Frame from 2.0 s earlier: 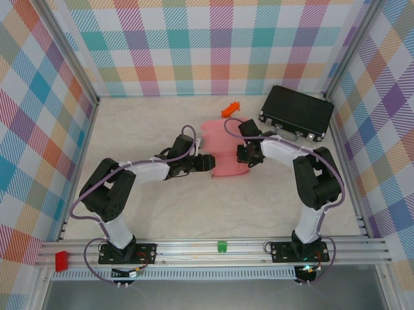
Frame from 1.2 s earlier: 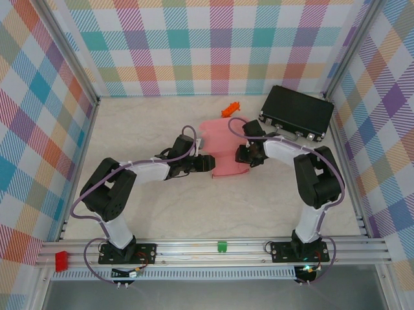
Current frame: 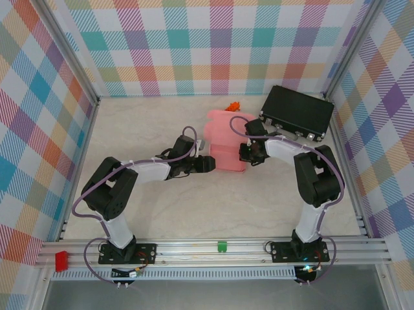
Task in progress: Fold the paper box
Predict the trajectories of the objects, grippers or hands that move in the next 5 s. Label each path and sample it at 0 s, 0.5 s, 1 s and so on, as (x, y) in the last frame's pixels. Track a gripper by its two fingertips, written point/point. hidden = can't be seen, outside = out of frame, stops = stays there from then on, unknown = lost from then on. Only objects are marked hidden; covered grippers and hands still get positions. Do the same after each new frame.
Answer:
robot's left gripper: (205, 165)/(215, 165) (206, 166)/(215, 165) (206, 166)/(215, 166) (206, 166)/(215, 166) (206, 166)/(215, 166) (206, 166)/(215, 166) (206, 166)/(215, 166) (202, 151)/(214, 152) (190, 125)/(205, 127) (193, 129)/(207, 131) (199, 129)/(209, 131)
robot's right gripper: (243, 158)/(246, 158) (244, 156)/(246, 156) (244, 155)/(245, 155) (244, 154)/(246, 154) (246, 153)/(247, 153) (245, 155)/(248, 153) (243, 153)/(249, 151) (246, 142)/(257, 141) (258, 126)/(268, 125) (250, 127)/(259, 123) (247, 129)/(254, 126)

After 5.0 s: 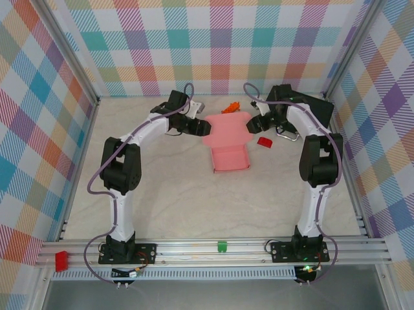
pink paper box: (229, 142) (229, 142) (229, 142) (229, 142) (227, 140) (223, 141) (221, 142) (218, 143) (217, 144) (215, 146) (215, 150)
robot's left gripper: (199, 130)/(209, 131) (201, 130)/(209, 131) (203, 131)/(208, 132) (205, 132)/(206, 133) (205, 131)/(206, 131) (204, 130)/(204, 130) (202, 132)/(202, 132) (201, 134)/(201, 134) (199, 136)/(199, 136) (198, 139)/(198, 139) (197, 143)/(197, 143)
robot's right gripper: (247, 129)/(254, 125) (249, 129)/(252, 127) (248, 129)/(250, 128) (248, 129)/(249, 128) (246, 130)/(247, 130) (244, 131)/(244, 131) (240, 135)/(240, 134) (238, 135)/(238, 135) (235, 135)/(236, 135) (233, 137)/(234, 137) (232, 140)/(233, 140)

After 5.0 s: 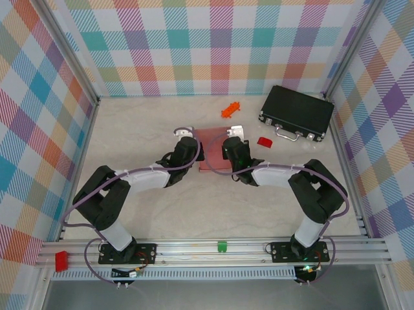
pink paper box: (215, 150) (214, 152) (213, 154) (213, 156) (213, 158) (213, 160) stops
robot's left gripper: (197, 143)/(197, 143) (197, 146)/(198, 146) (197, 149)/(198, 148) (197, 153)/(197, 153) (198, 157)/(198, 157) (197, 162)/(197, 162) (197, 164)/(197, 164) (197, 164)/(197, 164) (195, 167)/(198, 167) (191, 169)/(199, 169) (185, 175)/(195, 175)
robot's right gripper: (232, 140)/(233, 140) (232, 143)/(233, 143) (232, 145)/(232, 145) (232, 150)/(232, 150) (232, 155)/(233, 155) (232, 160)/(233, 160) (231, 165)/(234, 165) (231, 165)/(236, 164) (234, 168)/(240, 167) (235, 170)/(242, 169) (239, 173)/(249, 172)

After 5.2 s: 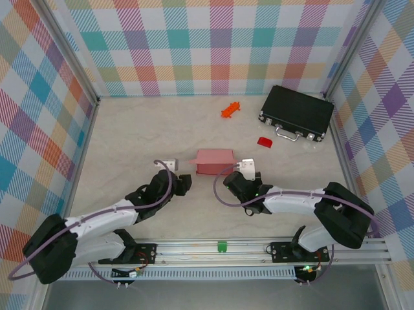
pink paper box: (215, 161) (215, 161) (215, 161) (215, 161) (215, 162) (215, 162) (213, 164) (208, 166) (205, 167) stops
robot's left gripper: (177, 175)/(188, 176) (152, 172)/(166, 169) (162, 148)/(176, 145) (183, 148)/(195, 146) (190, 155)/(199, 153) (194, 164)/(202, 162) (195, 166)/(199, 165) (189, 176)/(192, 174) (192, 182)/(198, 179) (178, 171)/(192, 167) (180, 160)/(192, 159)
robot's right gripper: (241, 175)/(253, 174) (258, 174)/(271, 175) (253, 150)/(266, 150) (230, 148)/(242, 147) (228, 156)/(238, 156) (228, 162)/(236, 162) (226, 161)/(231, 161) (214, 156)/(218, 155) (208, 152)/(212, 150) (220, 143)/(229, 143) (223, 168)/(233, 171)

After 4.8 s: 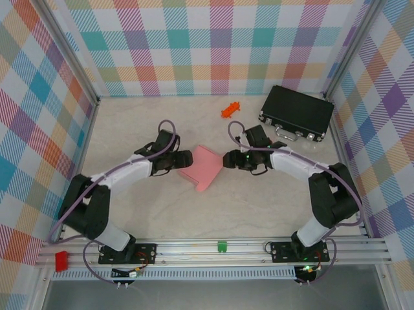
robot's left gripper: (174, 161)/(189, 159) (185, 162)/(195, 161) (185, 177)/(194, 174) (183, 174)/(193, 170) (186, 174)/(192, 171) (187, 173)/(192, 171) (187, 173)/(192, 171) (187, 170)/(193, 167) (185, 168)/(192, 164) (184, 173)/(192, 169) (182, 173)/(191, 169)
robot's right gripper: (224, 163)/(235, 165) (216, 167)/(225, 170) (211, 162)/(220, 166) (212, 169)/(219, 172) (211, 170)/(218, 174) (209, 169)/(215, 173) (208, 169)/(213, 173) (207, 165)/(212, 169) (204, 156)/(209, 160) (196, 152)/(200, 154) (197, 146)/(203, 148)

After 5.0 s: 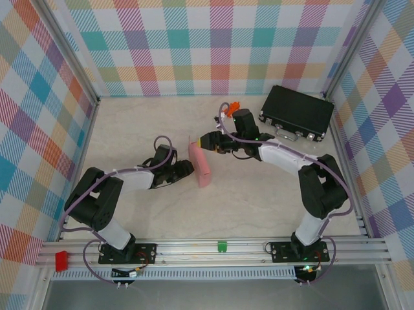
robot's left gripper: (182, 173)/(190, 169) (178, 169)/(186, 165) (180, 169)/(188, 165) (182, 168)/(190, 163) (183, 161)/(191, 157) (172, 142)/(181, 138) (169, 150)/(178, 146) (173, 155)/(184, 152) (174, 152)/(194, 153) (183, 151)/(204, 159) (188, 154)/(202, 162)
robot's right gripper: (197, 145)/(203, 147) (214, 157)/(221, 158) (210, 175)/(216, 176) (203, 177)/(209, 178) (207, 174)/(213, 176) (203, 157)/(212, 159) (198, 157)/(206, 160) (197, 158)/(205, 161) (201, 152)/(210, 156) (238, 157)/(247, 162) (242, 158)/(252, 164)

